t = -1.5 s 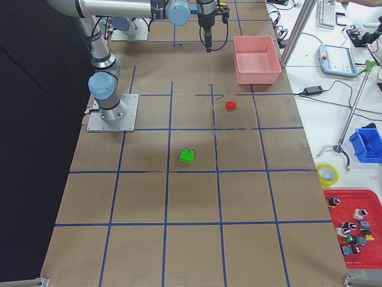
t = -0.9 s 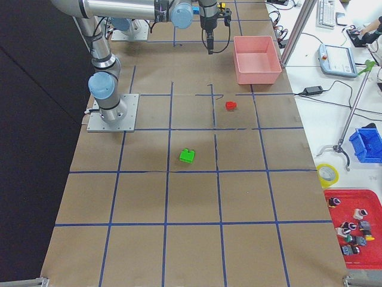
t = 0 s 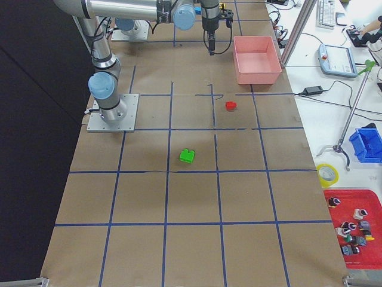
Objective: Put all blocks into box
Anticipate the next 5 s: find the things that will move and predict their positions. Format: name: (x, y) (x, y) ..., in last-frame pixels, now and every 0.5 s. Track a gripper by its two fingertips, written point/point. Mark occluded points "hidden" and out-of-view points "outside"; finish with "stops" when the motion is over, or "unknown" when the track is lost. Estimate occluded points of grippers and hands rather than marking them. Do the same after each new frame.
robot's left gripper: outside outside outside outside outside (200, 3)/(199, 8) (200, 8)/(199, 13) (200, 10)/(199, 14) (200, 10)/(199, 13) outside/(206, 1) outside
robot's right gripper: (212, 43)/(212, 55) (212, 45)/(213, 56) (214, 53)/(215, 65) (216, 80)/(219, 95) (208, 115)/(207, 131) (204, 136)/(201, 152) (202, 142)/(198, 157) (196, 148)/(192, 162) (192, 151)/(187, 165) stops

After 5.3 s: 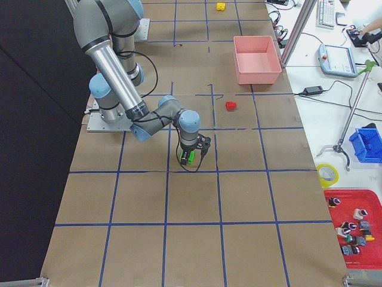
green block: (187, 157) (189, 156) (191, 156) (197, 150) (218, 128) (239, 106) (243, 75) (246, 46) (255, 39) (253, 54) (253, 63)
blue block: hidden hidden hidden (252, 41) (252, 49) (251, 57) stops
robot's left gripper: outside (246, 1)/(248, 5) (252, 22)/(255, 27) (253, 39)/(256, 44) (255, 40)/(258, 46) (257, 20)/(262, 26) outside outside outside outside outside/(221, 4)
robot's right gripper: (190, 149)/(185, 163) (190, 151)/(185, 163) (190, 152)/(186, 162) (198, 150)/(195, 161) (227, 130)/(229, 140) (240, 102)/(244, 110) (243, 63)/(246, 71) (246, 41)/(248, 49) (256, 34)/(257, 42) (256, 36)/(258, 44) (258, 33)/(261, 44)

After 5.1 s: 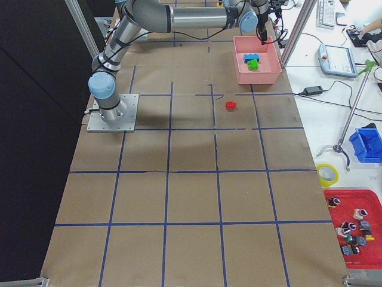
red block: (231, 106) (231, 106) (231, 106) (231, 106) (231, 106) (231, 106) (231, 106) (231, 106) (231, 106) (234, 97) (237, 85)
yellow block: (221, 7) (222, 5) (223, 3) (224, 2) (233, 4) (244, 6) (253, 11) (255, 32) (256, 47) (257, 51) (258, 51)
robot's left gripper: (221, 1)/(221, 7) (221, 6)/(220, 12) (222, 8)/(221, 12) (224, 4)/(224, 7) outside outside (253, 12)/(256, 16) (256, 33)/(260, 37) (255, 41)/(259, 46) (255, 32)/(260, 39) (247, 6)/(251, 13)
robot's right gripper: (260, 34)/(263, 45) (255, 46)/(259, 57) (247, 78)/(250, 88) (235, 92)/(237, 103) (228, 99)/(229, 109) (227, 100)/(227, 110) (230, 98)/(231, 109) (230, 99)/(230, 109) (229, 100)/(230, 110) (230, 102)/(230, 108) (234, 96)/(235, 101)

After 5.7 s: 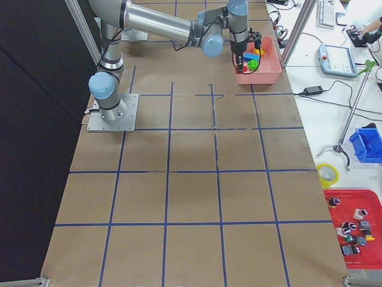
red block: (242, 69) (246, 60) (251, 50) (251, 47) (242, 62) stops
robot's right gripper: (240, 69)/(240, 74) (243, 49)/(243, 53) (252, 42)/(251, 46) (253, 41)/(252, 47) (254, 36)/(252, 47) (251, 33)/(251, 44) (233, 30)/(234, 41) (207, 34)/(208, 46) (196, 41)/(196, 53) stops

